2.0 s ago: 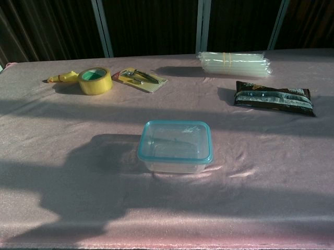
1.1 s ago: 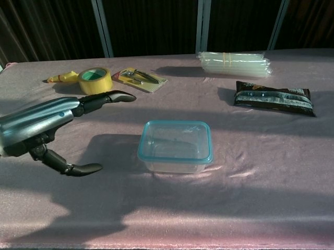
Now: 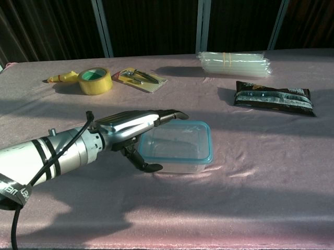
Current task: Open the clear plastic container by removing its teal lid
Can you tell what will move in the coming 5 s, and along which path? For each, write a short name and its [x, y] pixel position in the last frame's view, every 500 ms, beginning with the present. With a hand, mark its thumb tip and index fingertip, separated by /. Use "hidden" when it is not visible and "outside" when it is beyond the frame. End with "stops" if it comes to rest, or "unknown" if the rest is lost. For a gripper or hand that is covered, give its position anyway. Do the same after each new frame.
teal lid: [176, 141] [187, 145] [203, 145] [204, 150] [202, 150] [200, 150] [199, 150] [198, 150] stops
clear plastic container: [175, 148] [187, 152] [202, 151] [202, 156] [201, 156] [199, 156] [198, 156] [197, 156] stops
left robot hand: [162, 167]/[188, 117] [174, 170]/[197, 117] [189, 171]/[212, 115] [190, 176]/[214, 121] [189, 176]/[212, 121] [187, 176]/[211, 121] [186, 176]/[210, 122] [185, 177]/[209, 122] stops
right robot hand: outside outside [333, 146]/[303, 102] [276, 180]/[246, 143] [245, 179]/[232, 159] [237, 176]/[229, 160] [237, 177]/[228, 162] [236, 177]/[227, 162] [232, 177]/[224, 162] [230, 175]/[222, 158] [229, 171]/[221, 155]

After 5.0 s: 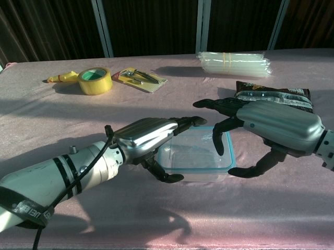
teal lid: [196, 149] [194, 148] [193, 147] [187, 144] [182, 143] [186, 145] [189, 140] [193, 130] [210, 115] [240, 112] [257, 135]
clear plastic container: [196, 155] [194, 155] [193, 155] [187, 152] [183, 151] [187, 155] [189, 155] [189, 154] [185, 152] [184, 156] [184, 156]
left robot hand: [184, 177]/[207, 122] [182, 177]/[205, 122] [180, 178]/[203, 123] [174, 174]/[198, 119] [171, 174]/[195, 120] [173, 178]/[199, 122] [173, 176]/[201, 119] [172, 171]/[200, 114] [165, 160]/[193, 103] [153, 149]/[181, 93] [114, 138]/[135, 84]
right robot hand: [229, 171]/[221, 155] [226, 166]/[219, 148] [228, 154]/[221, 136] [222, 155]/[216, 139] [216, 145]/[211, 129] [213, 146]/[208, 131] [213, 146]/[219, 136] [213, 138]/[223, 132] [231, 126]/[239, 120] [261, 123]/[269, 116] [276, 144]/[283, 137]

